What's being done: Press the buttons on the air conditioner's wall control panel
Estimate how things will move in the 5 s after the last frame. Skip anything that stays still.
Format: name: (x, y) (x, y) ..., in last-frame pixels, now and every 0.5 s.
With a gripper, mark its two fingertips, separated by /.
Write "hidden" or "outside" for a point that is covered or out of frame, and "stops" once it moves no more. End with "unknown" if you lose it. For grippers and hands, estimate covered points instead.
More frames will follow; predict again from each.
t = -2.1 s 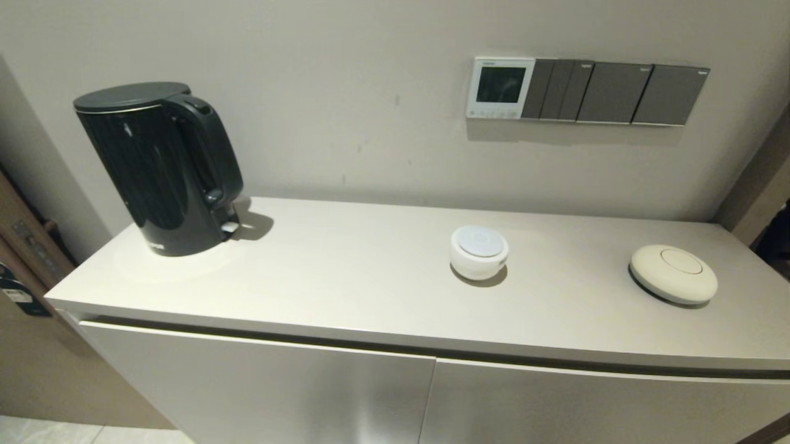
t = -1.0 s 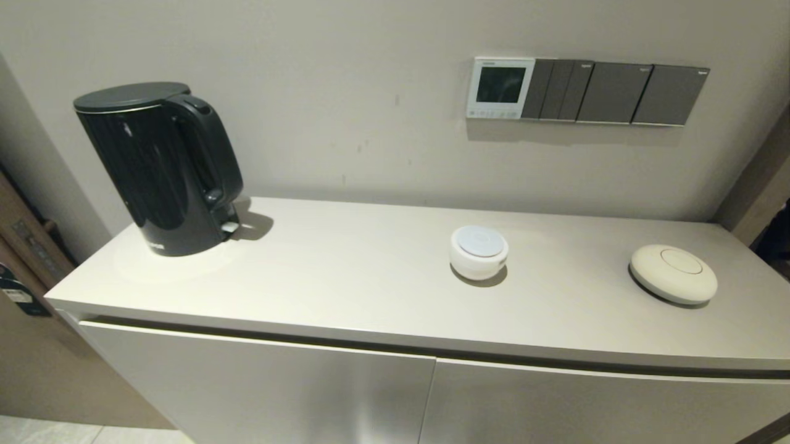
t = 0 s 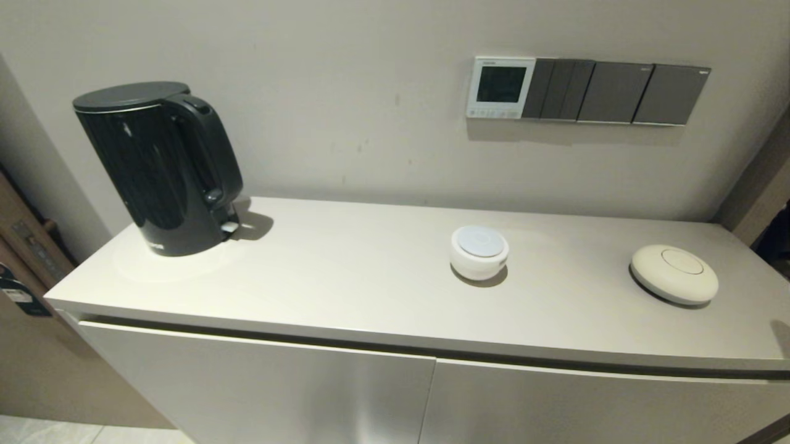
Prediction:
robot's right gripper: outside (775, 29)/(778, 30) (611, 28)/(614, 28) (539, 76)/(541, 77) (507, 83)/(509, 83) (504, 92)/(506, 93) (506, 96)/(508, 97) (504, 98)/(506, 98) (509, 102)/(511, 103) (511, 109)/(513, 109) (520, 106)/(522, 107)

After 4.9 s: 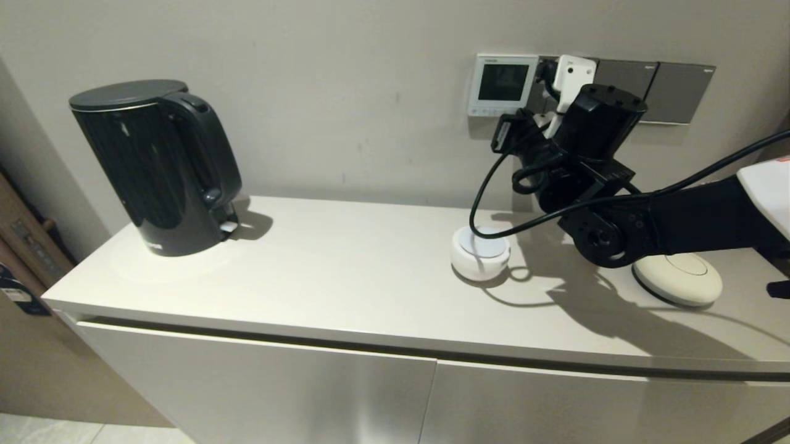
robot's right gripper: (520, 107)/(522, 107) (517, 109)/(520, 109) (514, 111)/(516, 111) (516, 104)/(518, 104) (506, 98)/(508, 98) (498, 106)/(500, 106) stops

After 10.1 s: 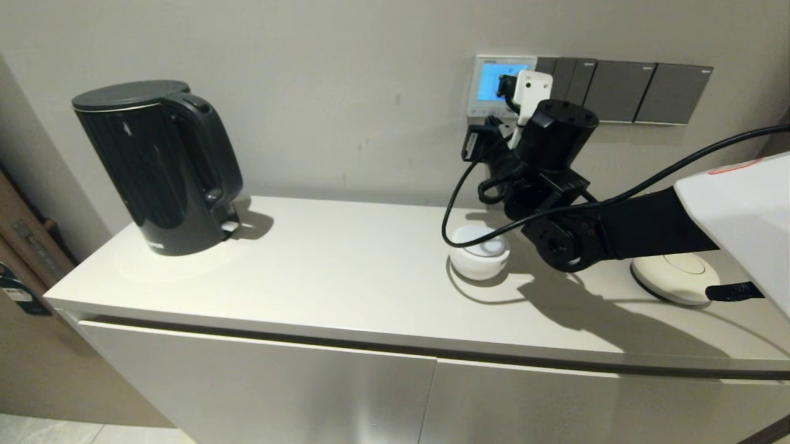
robot's right gripper: (492, 115)/(494, 116) (491, 117)/(493, 117) (494, 112)/(496, 112) (494, 110)/(497, 110) (494, 111)/(496, 111) (502, 99)/(504, 99) (539, 81)/(541, 81) (606, 144)/(608, 144) (708, 274)/(711, 274) (766, 395)/(768, 395) outside

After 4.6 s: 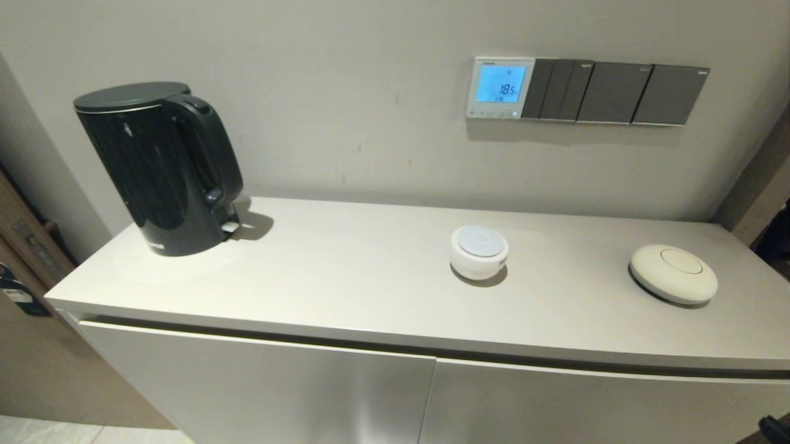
robot's right gripper: (767, 416)/(770, 415) outside outside outside outside outside outside outside outside outside outside

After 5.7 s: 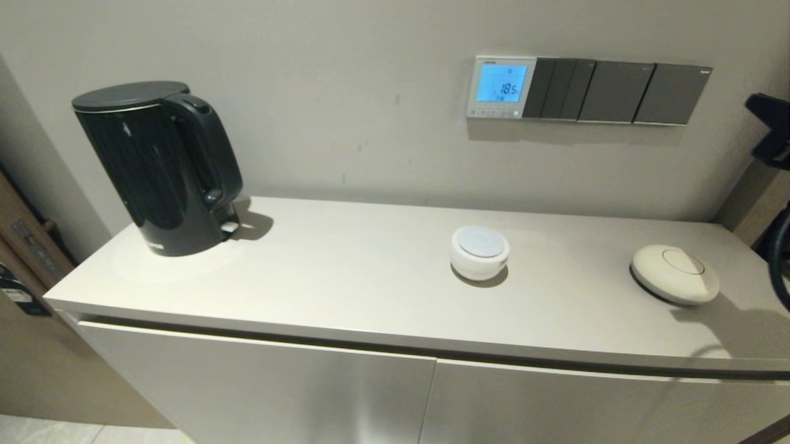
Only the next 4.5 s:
robot's right gripper: (750, 94)/(753, 95) (618, 87)/(621, 88) (558, 105)/(560, 106) (532, 119)/(534, 119) (525, 117)/(527, 118) (518, 113)/(520, 113) (516, 113)/(518, 113) (515, 113)/(517, 113) (541, 91)/(543, 91) (708, 61)/(711, 62)

